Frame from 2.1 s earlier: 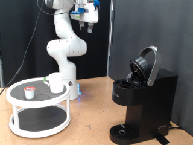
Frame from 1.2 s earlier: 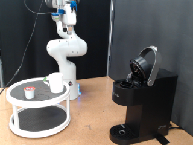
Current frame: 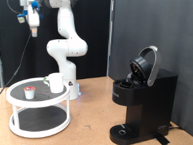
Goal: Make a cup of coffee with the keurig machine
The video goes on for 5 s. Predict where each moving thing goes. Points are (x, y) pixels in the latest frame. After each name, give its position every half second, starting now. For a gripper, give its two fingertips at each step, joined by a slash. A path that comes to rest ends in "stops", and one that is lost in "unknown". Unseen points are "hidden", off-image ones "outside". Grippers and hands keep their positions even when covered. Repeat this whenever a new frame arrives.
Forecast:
white coffee pod with red top: (30, 93) (30, 93) (30, 93) (30, 93) (30, 93) (30, 93) (30, 93) (29, 93) (29, 92) (27, 86) (26, 78)
gripper: (33, 34)/(34, 36) (31, 37)/(33, 40) (32, 54)/(33, 58) (32, 66)/(33, 71) (28, 69)/(29, 74) (26, 77)/(27, 83) (27, 85)/(29, 91) (29, 87)/(31, 93) (29, 89)/(30, 92) (28, 84)/(29, 87) (25, 76)/(26, 79)

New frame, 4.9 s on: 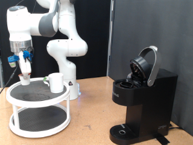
white coffee pod with red top: (25, 79) (32, 74) (44, 66) (57, 57) (73, 52) (86, 45) (101, 42) (111, 41) (117, 44) (120, 54) (122, 63)
gripper: (25, 76)/(26, 79) (31, 69)/(32, 71) (43, 57)/(45, 59) (57, 55)/(59, 56) (74, 48)/(76, 49) (83, 43)/(85, 44) (99, 40)/(102, 41) (112, 39)/(116, 39) (114, 42)/(119, 43) (119, 50)/(124, 52) (120, 59)/(125, 62)

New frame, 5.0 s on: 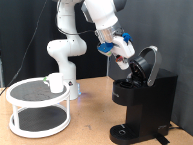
white coffee pod with red top: (122, 63) (122, 68) (124, 75) (124, 79) (126, 81) (128, 81) (128, 81) (127, 81) (126, 81) (126, 82) (126, 83)
gripper: (120, 59)/(125, 62) (120, 65)/(125, 67) (121, 71)/(126, 74) (122, 75)/(126, 78) (122, 77)/(127, 80) (120, 76)/(128, 82) (119, 71)/(129, 77) (114, 70)/(124, 76) (113, 71)/(122, 78) (114, 68)/(124, 75) (116, 68)/(127, 73)

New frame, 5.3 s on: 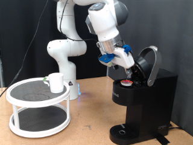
gripper: (118, 69)/(127, 73) (117, 67)/(126, 70) (113, 53)/(121, 54) (111, 38)/(119, 37) (122, 33)/(130, 31) (138, 33)/(146, 32) (141, 30)/(151, 28) (154, 29)/(166, 29) (162, 33)/(175, 33) (160, 38)/(171, 39) (159, 44)/(161, 45)

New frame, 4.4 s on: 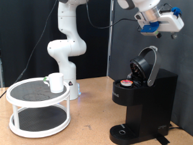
black Keurig lid with silver handle: (145, 66) (145, 66) (145, 66) (143, 66) (139, 68) (136, 71) (134, 74) (133, 77) (133, 79) stops
gripper: (160, 37)/(173, 38) (159, 43)/(163, 44) (158, 47)/(158, 47) (154, 47)/(154, 47) (142, 47)/(142, 47) (129, 53)/(129, 53) (124, 58)/(124, 58) (119, 66)/(119, 66) (117, 73)/(117, 73) (117, 76)/(117, 76) (125, 68)/(125, 68)

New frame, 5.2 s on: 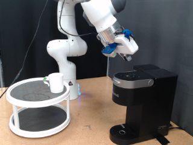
gripper: (128, 61)/(128, 61) (123, 60)/(123, 60) (116, 59)/(116, 59) (109, 56)/(109, 56) (100, 52)/(100, 52) (90, 55)/(90, 55) (75, 54)/(75, 54) (70, 54)/(70, 54) (54, 54)/(54, 54) (42, 51)/(42, 51) (39, 55)/(39, 55)

